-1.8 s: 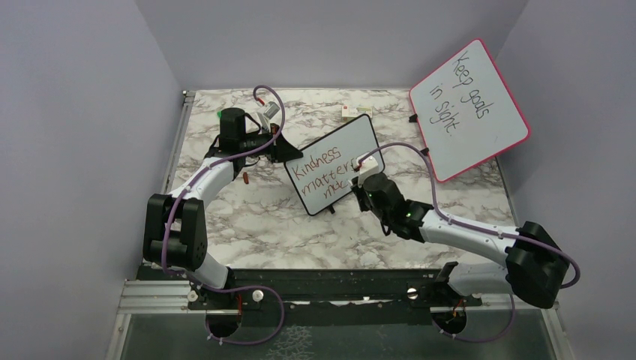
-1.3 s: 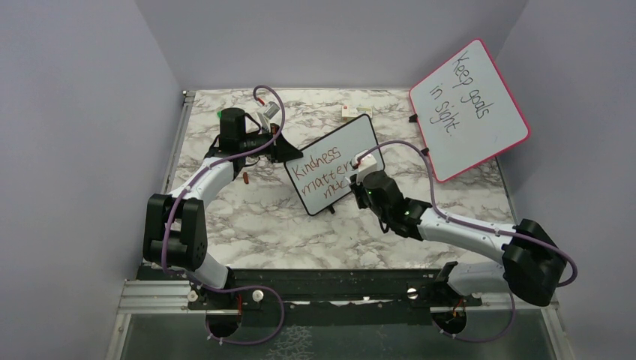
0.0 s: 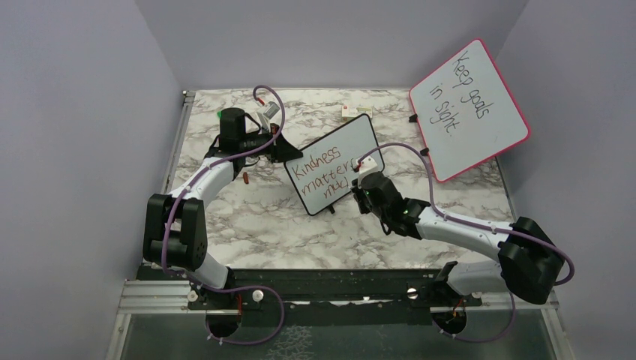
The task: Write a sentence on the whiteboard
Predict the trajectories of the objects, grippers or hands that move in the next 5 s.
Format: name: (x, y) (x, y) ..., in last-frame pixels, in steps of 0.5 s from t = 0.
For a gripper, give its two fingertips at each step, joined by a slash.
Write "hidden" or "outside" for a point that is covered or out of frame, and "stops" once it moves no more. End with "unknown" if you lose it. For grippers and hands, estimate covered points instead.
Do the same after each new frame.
white marker pen: (356, 188) (355, 186) (356, 184) (359, 181) (360, 183) (362, 181) (365, 179) (377, 178) (394, 175) (401, 173) (403, 173)
robot's left gripper: (303, 153)/(303, 153) (303, 153)/(303, 153) (303, 153)/(303, 153) (303, 153)/(303, 153) (303, 153)/(303, 153) (302, 154)/(302, 154) (302, 153)/(302, 153) (300, 153)/(302, 154) (273, 131)/(294, 137) (242, 152)/(269, 150) (236, 173)/(257, 167)
robot's right gripper: (356, 194)/(359, 192) (356, 192)/(359, 191) (356, 188)/(358, 186) (359, 184)/(362, 183) (361, 190)/(363, 188) (367, 185)/(370, 184) (363, 185)/(366, 184) (375, 176)/(378, 175) (392, 172)/(396, 172) (401, 171)/(404, 171) (404, 171)/(407, 170)

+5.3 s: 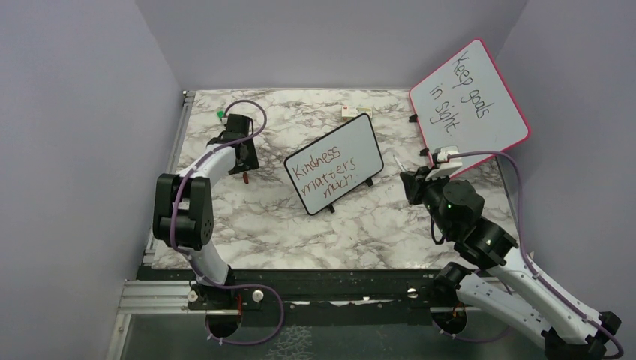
white marker pen: (404, 174) (403, 175) (401, 175) (382, 170) (362, 169) (341, 173) (341, 170) (340, 169) (339, 166) (341, 165) (342, 161)
red marker cap: (245, 178) (245, 178) (245, 179) (251, 160) (269, 146) (307, 140) (315, 136) (318, 137) (322, 140) (326, 142) (332, 142)
robot's left gripper: (240, 170)/(252, 168) (242, 177)/(248, 175) (243, 175)/(245, 175) (245, 156)/(246, 156) (258, 138)/(259, 137) (301, 131)/(302, 131) (312, 128)/(312, 127) (314, 130)/(315, 130) (318, 133)/(319, 133) (322, 135)/(322, 135) (330, 139)/(331, 138)
robot's right gripper: (404, 172)/(407, 171) (403, 172)/(406, 172) (402, 173)/(405, 172) (389, 173)/(392, 172) (361, 164)/(363, 163) (338, 172)/(340, 170) (340, 169)/(342, 167) (339, 169)/(342, 167) (339, 168)/(341, 166) (340, 167)/(343, 165) (340, 161)/(343, 159)

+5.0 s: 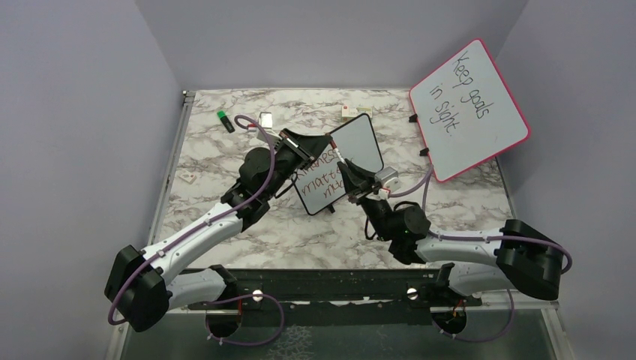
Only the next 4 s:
white marker pen: (342, 161) (341, 160) (348, 168) (366, 189) (374, 224) (374, 229) stops
red marker cap: (332, 142) (331, 141) (338, 151) (357, 176) (365, 211) stops
robot's left gripper: (331, 138)/(331, 137) (331, 139)/(331, 138) (328, 157)/(334, 154) (293, 157)/(319, 155) (251, 162)/(283, 162) (233, 165)/(266, 165) (202, 166)/(235, 167) (191, 173)/(224, 174) unknown
robot's right gripper: (340, 160)/(343, 158) (339, 159)/(342, 157) (349, 161)/(352, 159) (366, 193)/(369, 192) (373, 223)/(375, 223) (370, 223)/(389, 223) (407, 176)/(441, 182) (443, 173)/(477, 184) unknown

